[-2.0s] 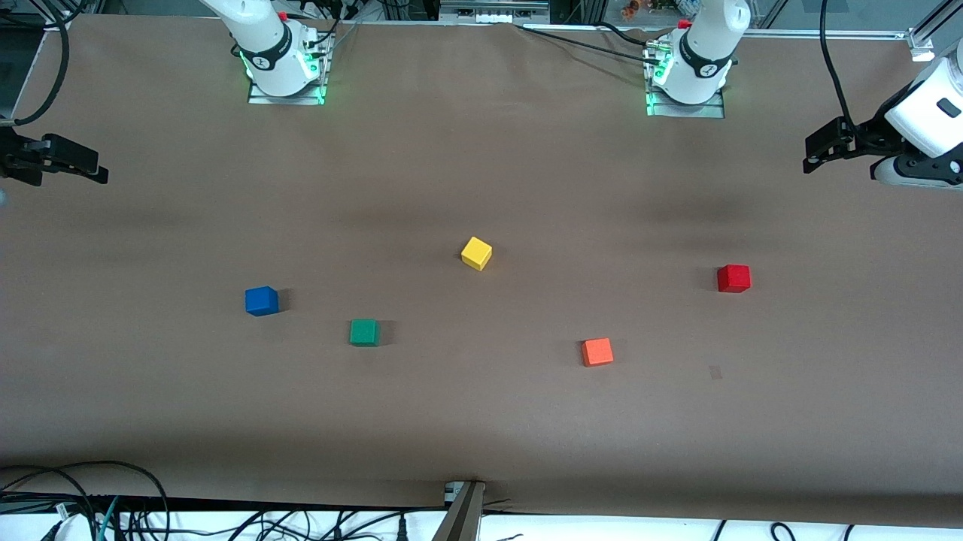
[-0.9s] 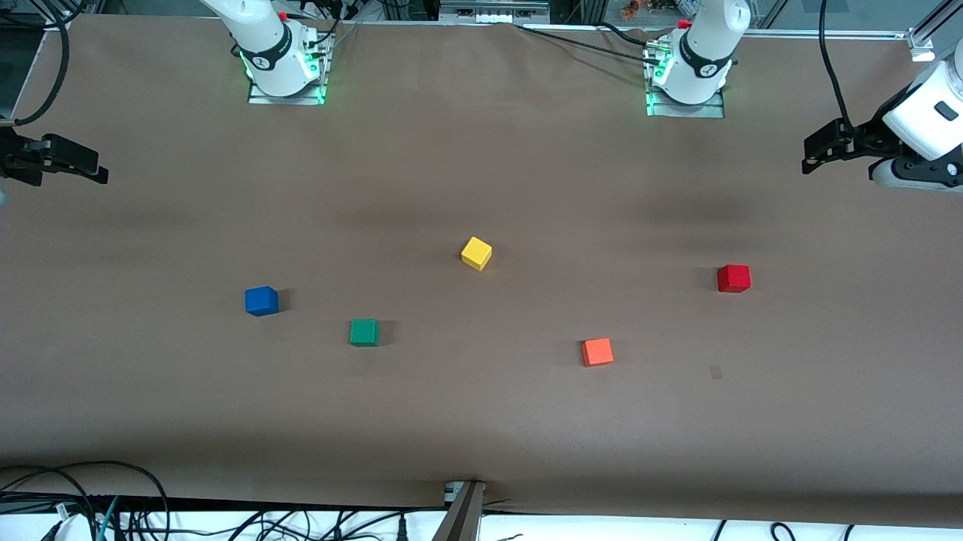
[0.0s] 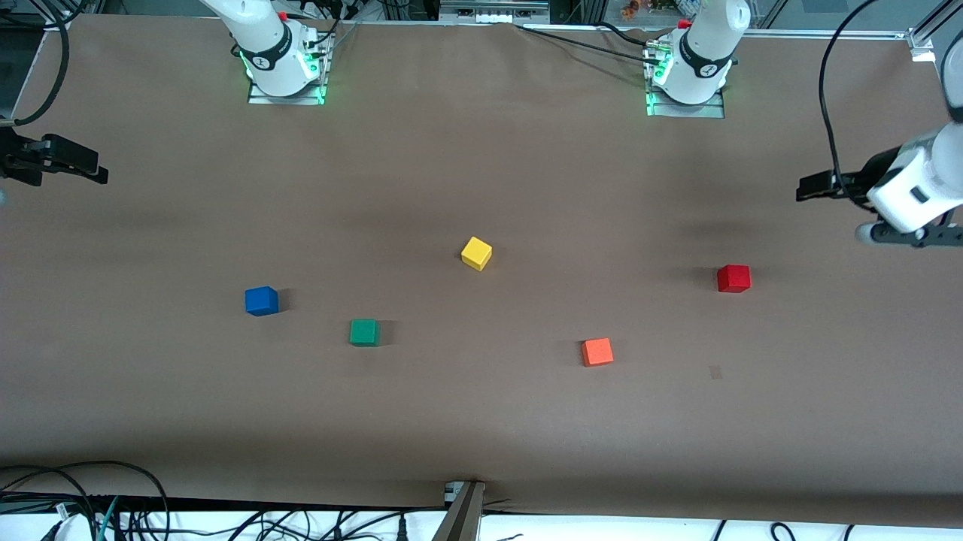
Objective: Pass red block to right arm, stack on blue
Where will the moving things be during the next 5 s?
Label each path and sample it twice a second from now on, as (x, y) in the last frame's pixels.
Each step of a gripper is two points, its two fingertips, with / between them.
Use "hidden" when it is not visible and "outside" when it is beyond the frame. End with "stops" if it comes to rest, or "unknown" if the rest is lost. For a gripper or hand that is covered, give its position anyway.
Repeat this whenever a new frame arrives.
red block: (734, 278) (734, 278) (734, 278) (734, 278) (734, 278) (734, 278) (732, 278) (720, 288) (699, 301) (656, 289) (599, 266)
robot's left gripper: (798, 195)/(851, 198) (764, 254)/(810, 260) (734, 272)/(775, 277) (720, 273)/(760, 280) (716, 280)/(754, 285) (718, 279)/(754, 284) (719, 278)/(741, 282) (708, 288)/(732, 296) (684, 295)/(706, 307) (638, 279)/(656, 301) (571, 247)/(581, 275)
robot's right gripper: (43, 180)/(103, 178) (43, 181)/(103, 179) (43, 183)/(104, 181) (45, 183)/(105, 181) (47, 184)/(107, 181) (49, 184)/(109, 181) (50, 185)/(111, 182) (59, 191)/(118, 188) (72, 190)/(129, 187) (134, 202)/(179, 196) (228, 222)/(253, 214)

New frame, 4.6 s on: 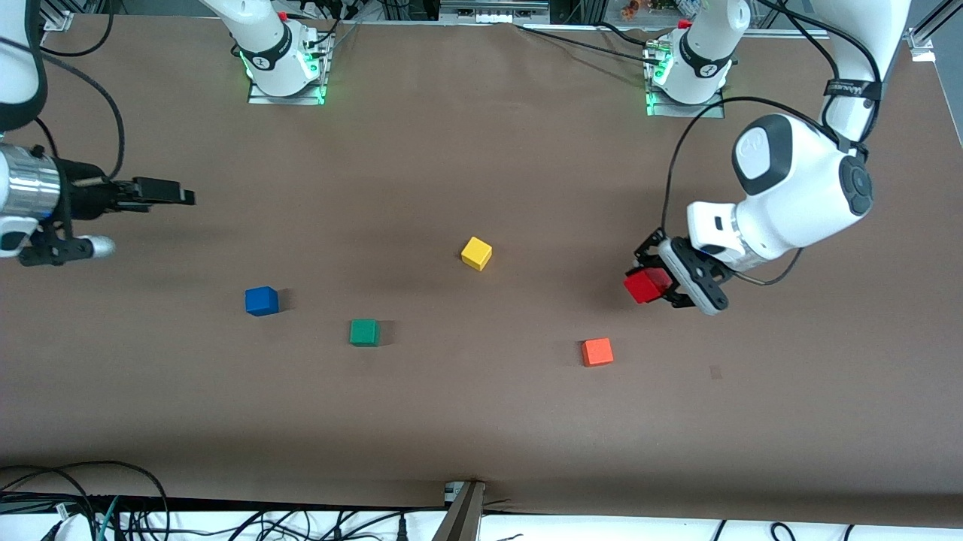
red block: (647, 286) (587, 261) (527, 236) (479, 221) (454, 229) (436, 236) (429, 240) (426, 243) (421, 247) (370, 267) (295, 277)
robot's left gripper: (628, 274)/(645, 297) (553, 241)/(561, 270) (494, 221)/(499, 252) (465, 211)/(471, 242) (440, 223)/(447, 253) (420, 230)/(428, 260) (414, 233)/(422, 264) (412, 234)/(421, 265) (413, 223)/(428, 272) (413, 214)/(432, 269) (432, 216)/(447, 275)
robot's right gripper: (151, 206)/(193, 199) (246, 226)/(267, 220) (314, 241)/(316, 243) (363, 249)/(353, 246) (406, 244)/(393, 241) (429, 243)/(418, 240) (432, 243)/(419, 239) (434, 240)/(426, 237) (429, 244)/(421, 241) (377, 266)/(375, 263) (287, 277)/(300, 271)

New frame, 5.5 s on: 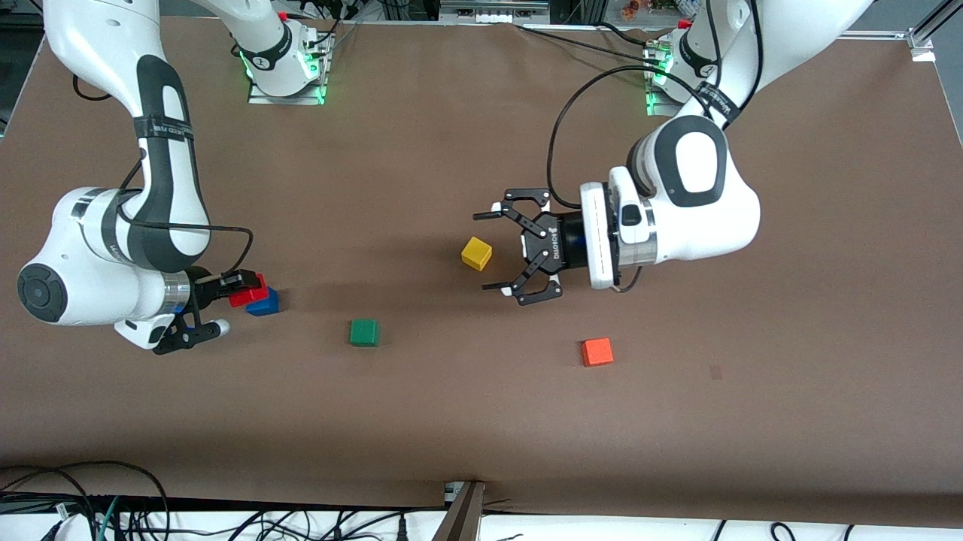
robot's left gripper: (475, 220)/(483, 283) (522, 216)/(521, 279) (568, 198)/(559, 256) (595, 180)/(589, 231) (606, 179)/(619, 220) (648, 217)/(679, 252) (715, 223)/(764, 252) (804, 205)/(866, 229) (847, 207)/(912, 221) (818, 186)/(883, 192) (819, 182)/(883, 188)

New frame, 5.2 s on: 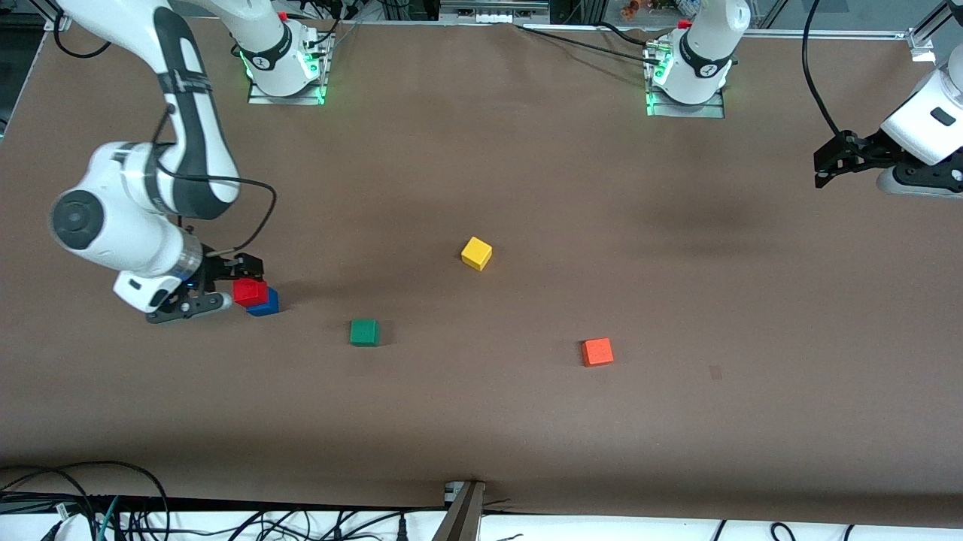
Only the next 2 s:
robot's right gripper: (213, 288)/(257, 277) (159, 251)/(208, 238) (127, 221)/(181, 213) (115, 171)/(176, 169) (72, 129)/(137, 128)

